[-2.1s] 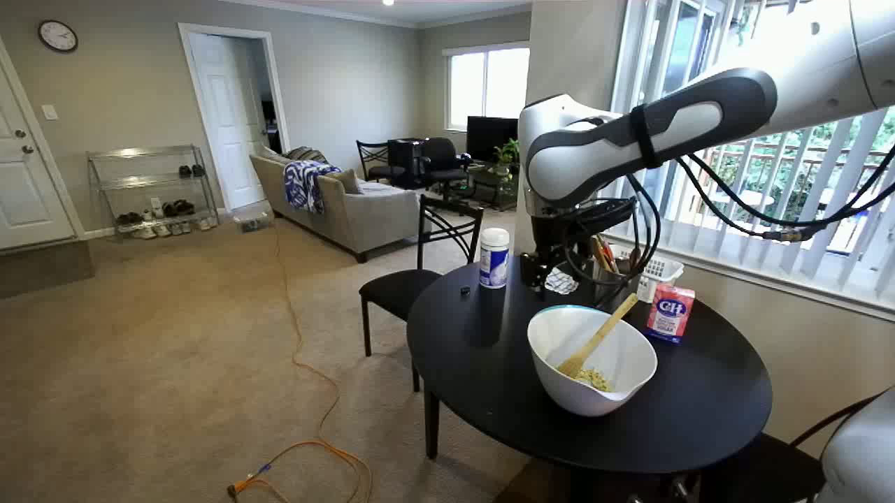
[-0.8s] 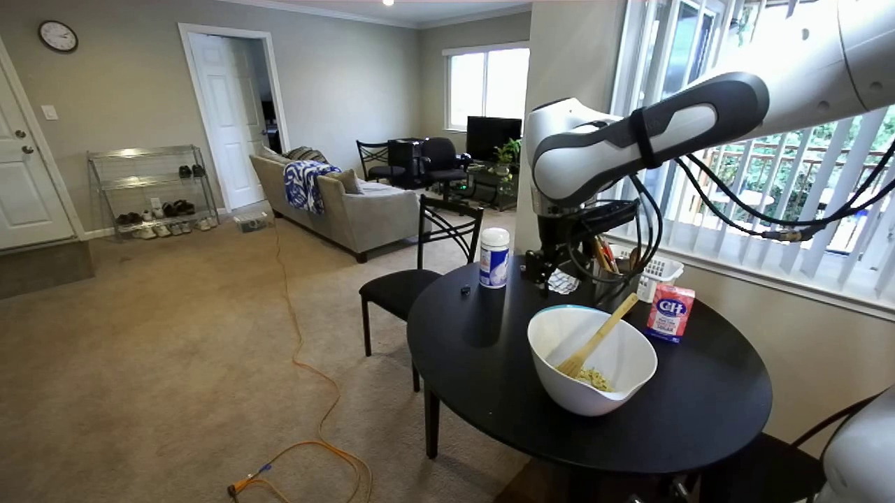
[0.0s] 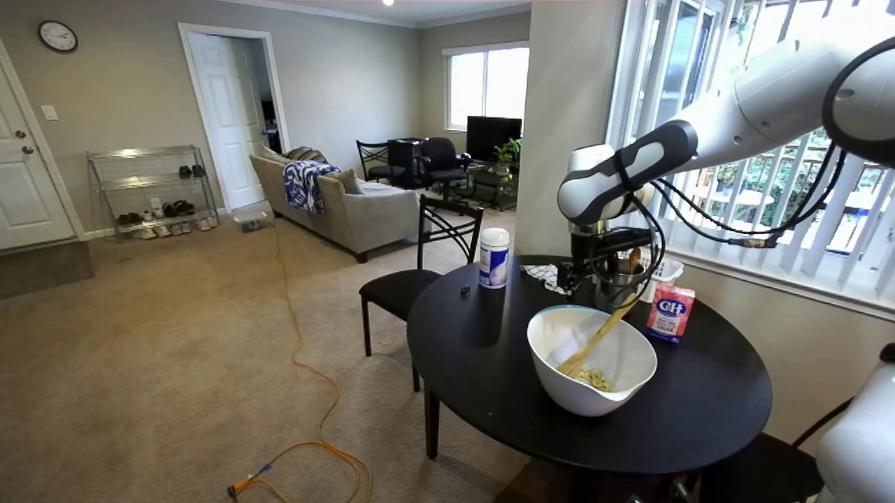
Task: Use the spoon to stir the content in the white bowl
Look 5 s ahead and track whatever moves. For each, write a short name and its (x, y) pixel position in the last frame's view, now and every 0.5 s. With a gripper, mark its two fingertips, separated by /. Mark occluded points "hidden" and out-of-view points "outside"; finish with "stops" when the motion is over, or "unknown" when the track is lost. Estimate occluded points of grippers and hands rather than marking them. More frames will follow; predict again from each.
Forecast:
gripper: (604, 294)/(573, 303) (622, 310)/(584, 314) (624, 315)/(584, 312) (623, 315)/(584, 311) (623, 315)/(584, 311) (622, 311)/(584, 305) (617, 316)/(583, 307) (622, 314)/(596, 302) (615, 308)/(599, 294) (620, 312)/(604, 298) (637, 315)/(616, 301)

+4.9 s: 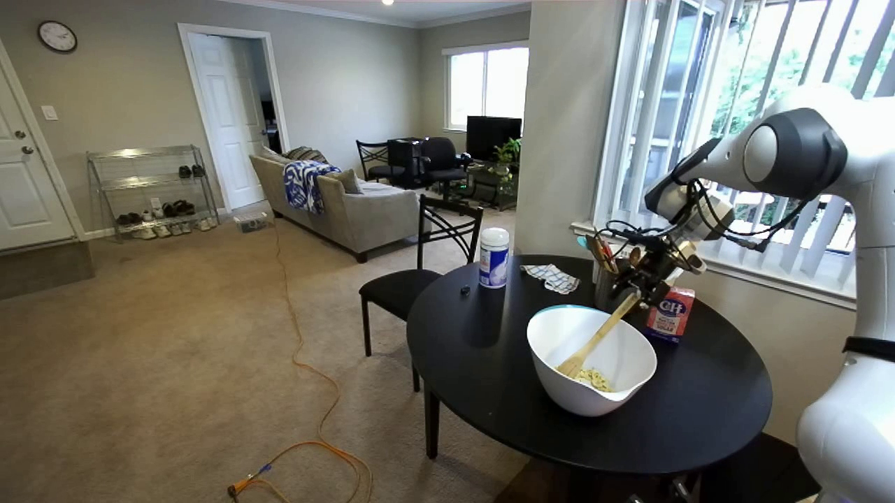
gripper: (632, 315)/(612, 301) (643, 314)/(622, 301) (645, 317)/(623, 305) (632, 317)/(620, 310) (623, 316)/(619, 314) (624, 317)/(616, 313) (632, 318)/(613, 308) (638, 318)/(617, 306) (630, 319)/(620, 312) (627, 316)/(624, 314) (632, 298)/(629, 296)

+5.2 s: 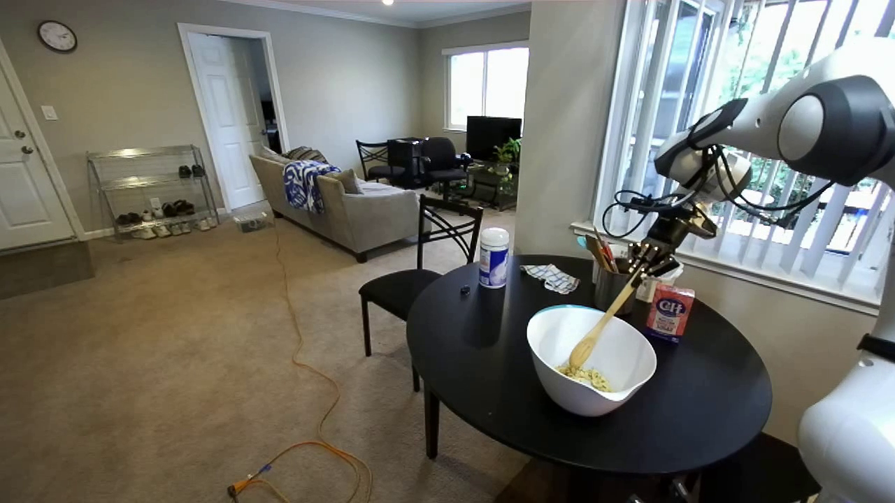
wooden spoon: (604, 320) (588, 303) (585, 310) (583, 319) (584, 328) (600, 333) (602, 334) (592, 332) (583, 330) stops
gripper: (634, 287)/(630, 286) (608, 267)/(604, 266) (587, 272)/(583, 271) (587, 284)/(583, 282) (592, 293)/(588, 291) (602, 295)/(598, 294) (614, 306)/(609, 305) (609, 308)/(605, 307) (592, 305)/(588, 304) (581, 294)/(577, 292) (585, 294)/(581, 292)

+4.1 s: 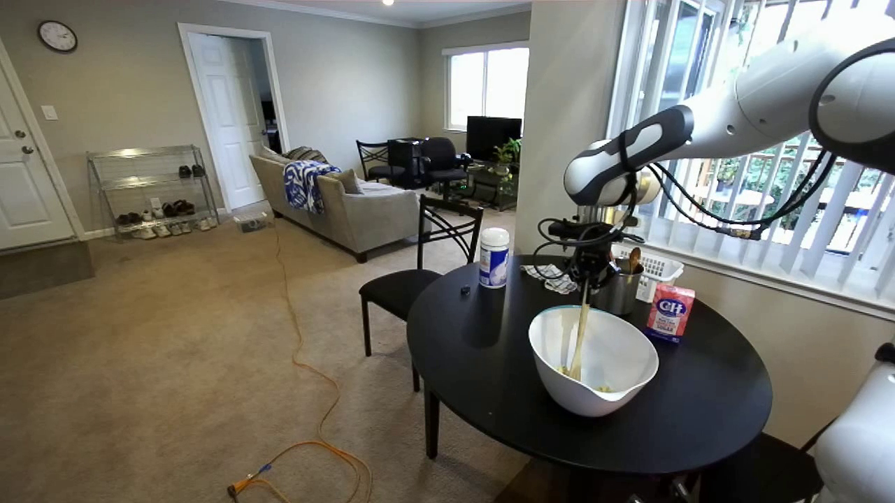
wooden spoon: (580, 330) (582, 329) (584, 329) (592, 330) (603, 336) (595, 338) (586, 334) (578, 329) (571, 324) (576, 326) (582, 327)
yellow food pieces: (583, 386) (581, 382) (579, 379) (580, 377) (583, 380) (576, 379) stops
gripper: (588, 303)/(584, 302) (582, 293)/(578, 291) (587, 294)/(583, 292) (598, 295)/(594, 294) (607, 305)/(603, 304) (598, 308)/(594, 307) (586, 307)/(582, 306) (579, 297)/(575, 296) (583, 291)/(579, 290) (591, 293)/(587, 291) (594, 292)/(590, 291)

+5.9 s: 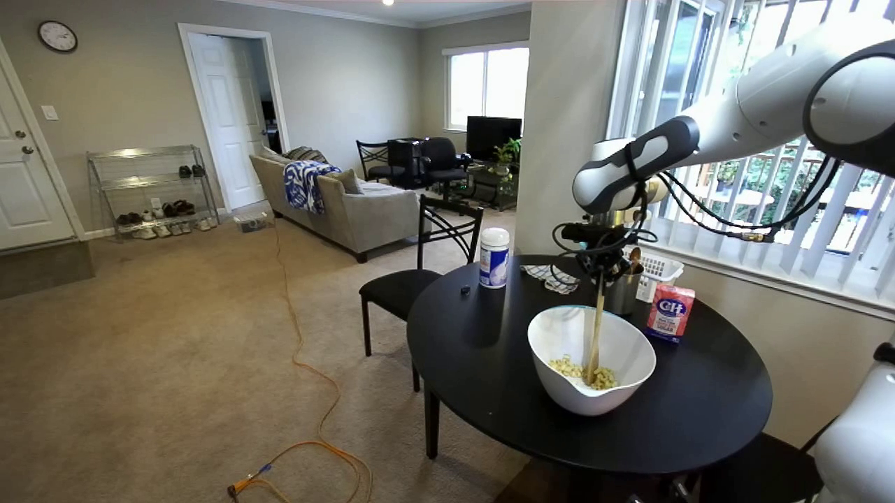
wooden spoon: (596, 331) (609, 335) (600, 336) (587, 334) (574, 329) (569, 326) (576, 325) (583, 328) (597, 331) (594, 332) (584, 332)
gripper: (604, 294)/(600, 293) (613, 301)/(608, 300) (611, 308)/(606, 308) (592, 306)/(588, 305) (581, 295)/(577, 294) (580, 291)/(576, 290) (586, 290)/(581, 288) (593, 290)/(588, 289) (602, 296)/(597, 295) (604, 305)/(599, 304) (591, 308)/(586, 308)

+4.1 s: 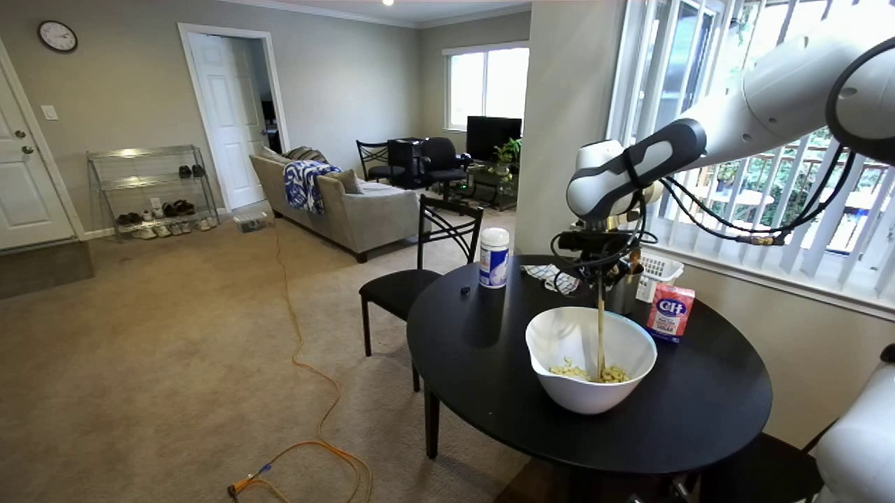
wooden spoon: (601, 333) (591, 332) (581, 332) (573, 331) (572, 329) (574, 329) (585, 331) (596, 334) (600, 337) (589, 337) (582, 333)
yellow food pieces: (590, 376) (586, 376) (582, 376) (579, 376) (576, 374) (575, 373) (578, 372) (581, 374) (579, 376) (573, 376) (571, 375)
gripper: (604, 299)/(599, 298) (602, 306)/(597, 306) (588, 308)/(583, 307) (577, 301)/(573, 300) (576, 297)/(572, 296) (583, 293)/(579, 292) (589, 293)/(585, 291) (601, 299)/(597, 298) (602, 306)/(597, 306) (592, 310)/(587, 310) (587, 310)/(583, 309)

